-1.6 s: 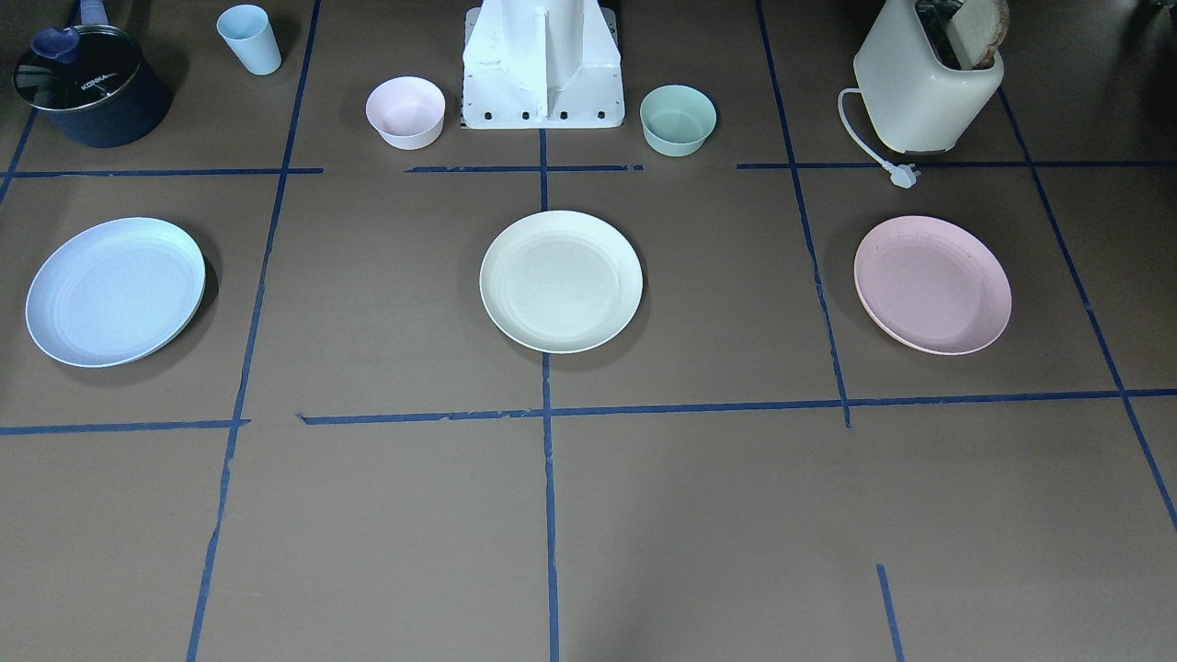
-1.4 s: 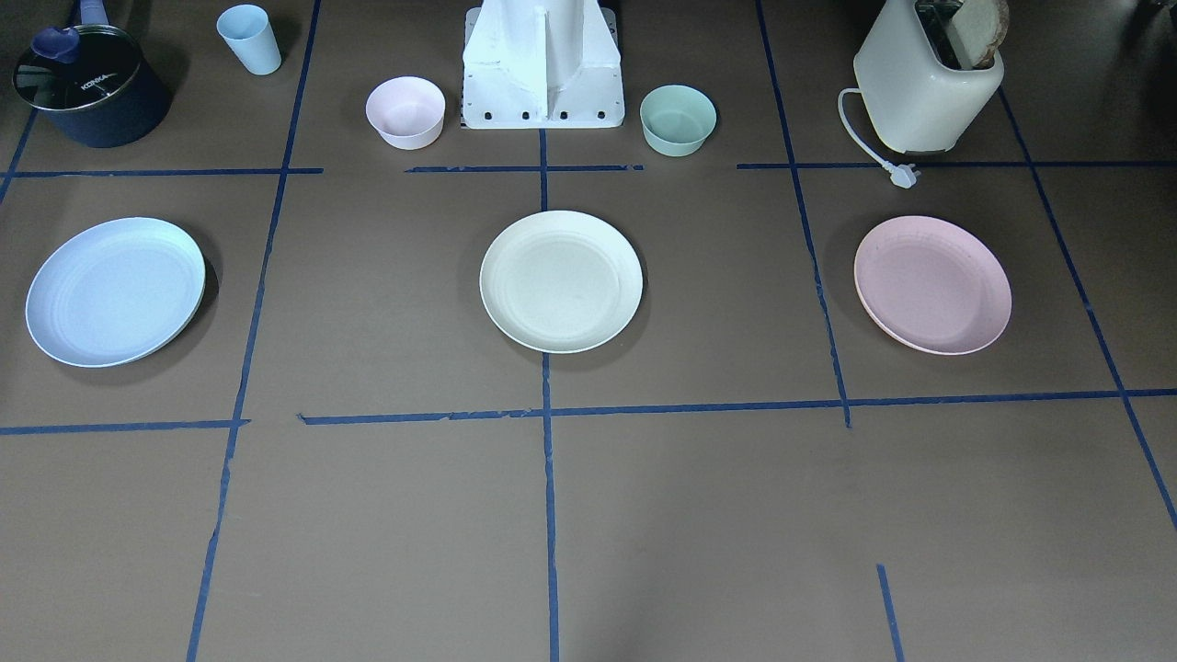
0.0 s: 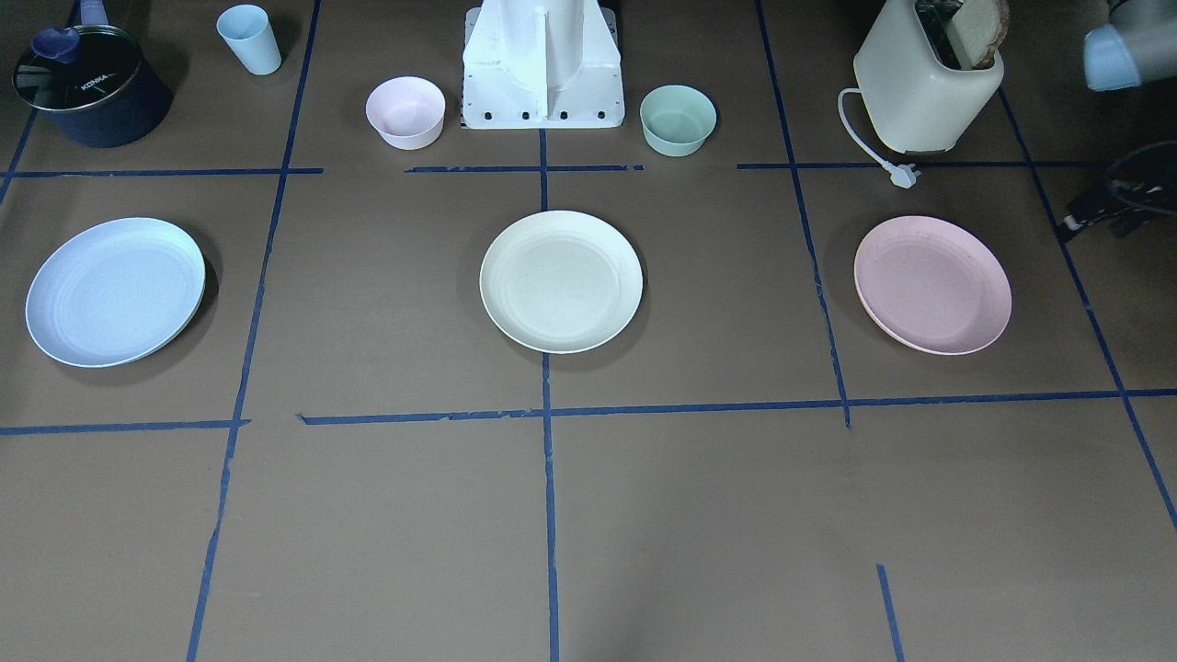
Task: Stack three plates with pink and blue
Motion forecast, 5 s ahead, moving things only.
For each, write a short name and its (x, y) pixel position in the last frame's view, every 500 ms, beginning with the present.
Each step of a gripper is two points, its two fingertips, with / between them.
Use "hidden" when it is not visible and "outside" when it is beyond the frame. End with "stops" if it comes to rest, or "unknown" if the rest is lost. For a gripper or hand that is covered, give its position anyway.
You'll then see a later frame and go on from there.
pink plate: (932, 285) (932, 285) (932, 285) (932, 285) (940, 280) (950, 274) (952, 269) (822, 281) (705, 282) (614, 261) (556, 252)
robot's left gripper: (1112, 235)/(1060, 239) (1047, 262)/(998, 270) (1024, 270)/(979, 278) (1015, 272)/(978, 279) (995, 276)/(989, 278) (987, 256)/(985, 256) (1019, 251)/(1017, 251) (922, 264)/(921, 264) (756, 249)/(754, 250) (646, 215)/(643, 215) (627, 222)/(624, 223)

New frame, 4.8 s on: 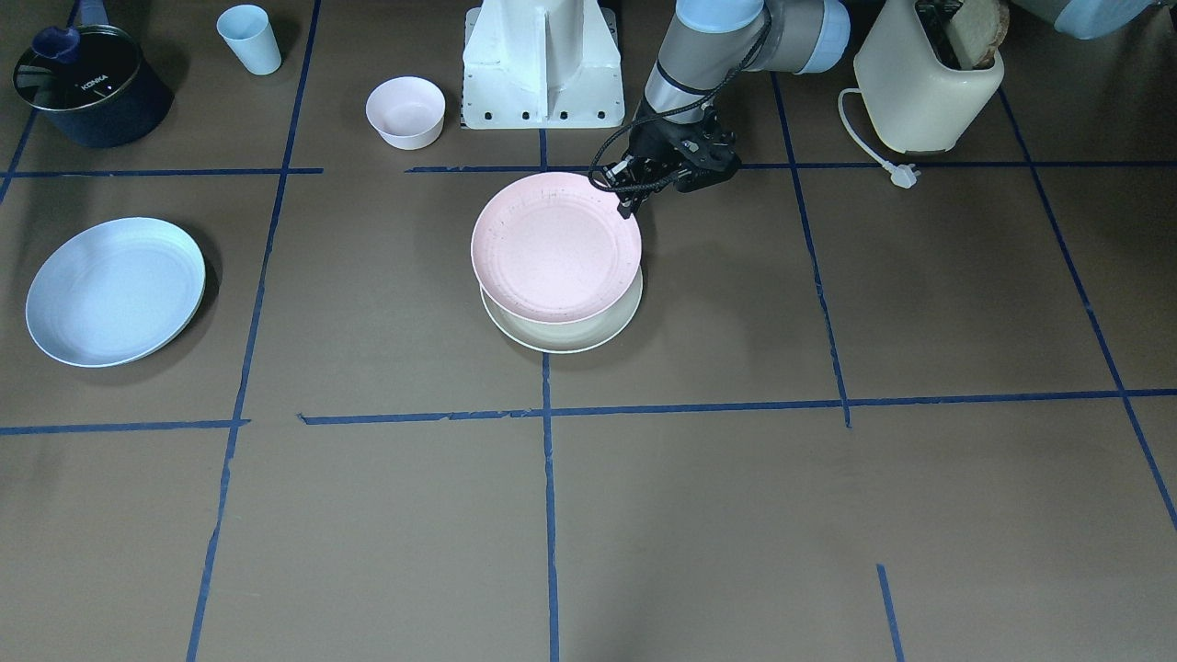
pink plate: (555, 248) (558, 258) (560, 267) (562, 277) stops
light blue plate: (116, 292) (116, 292) (116, 292) (116, 292) (116, 292) (116, 292) (116, 288) (116, 282) (139, 287) (192, 292) (348, 291)
robot's left gripper: (625, 216)/(622, 217) (630, 228)/(628, 228) (642, 226)/(620, 234) (681, 216)/(632, 234) (707, 205)/(655, 222) (716, 199)/(664, 216) (733, 190)/(681, 207) (742, 193)/(691, 210) (784, 191)/(731, 205) (891, 208)/(827, 218) (995, 214)/(923, 217)
robot's right gripper: outside outside outside outside (56, 267)/outside (66, 264)/(8, 264) (63, 269)/(28, 269) (55, 272)/(48, 272) (59, 274)/(55, 275) (89, 287)/(86, 288) (230, 291)/(227, 292)

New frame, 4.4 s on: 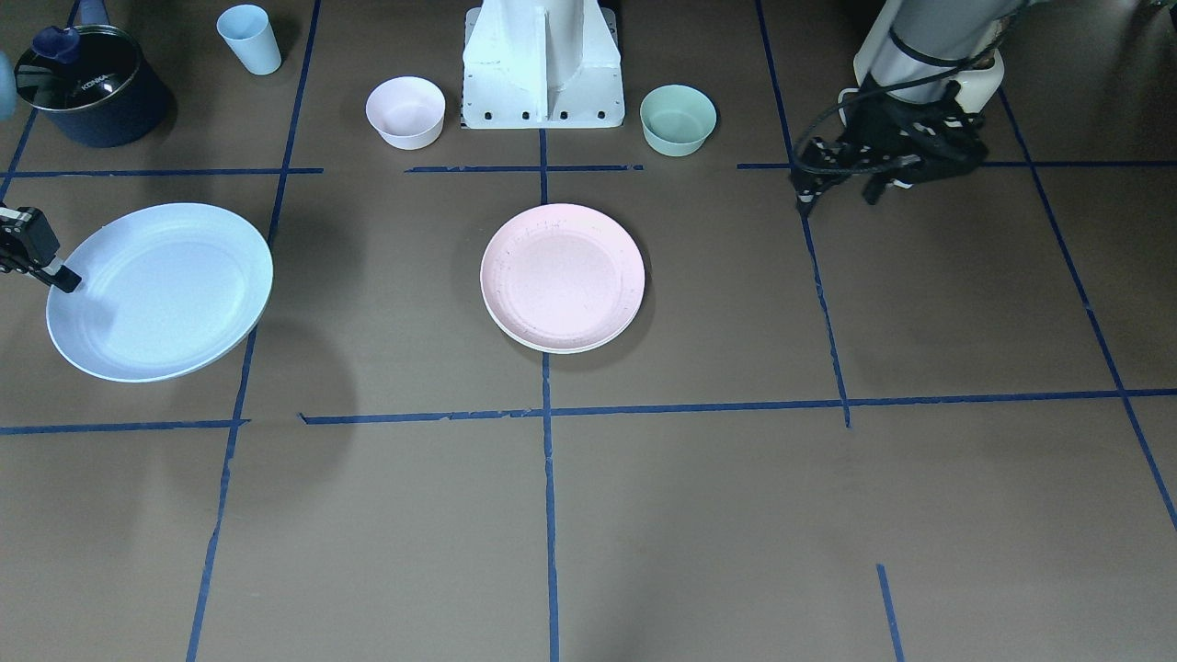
light blue plate: (160, 292) (316, 291) (414, 286) (472, 278) (530, 271) (561, 269) stops
robot's left gripper: (863, 204)/(802, 215) (977, 214)/(906, 219) (1040, 214)/(967, 215) (1080, 222)/(1006, 220) (1082, 223)/(1009, 222) (1083, 223)/(1009, 222) (1101, 220)/(1026, 219) outside/(1139, 220) outside stops
robot's right gripper: (80, 284)/(77, 284) (186, 292)/(183, 292) (397, 275)/(394, 275) (476, 255)/(473, 255) (484, 252)/(481, 253) (496, 249)/(471, 252) (478, 253)/(416, 257) (340, 298)/(264, 309) (141, 330)/(54, 349) outside outside

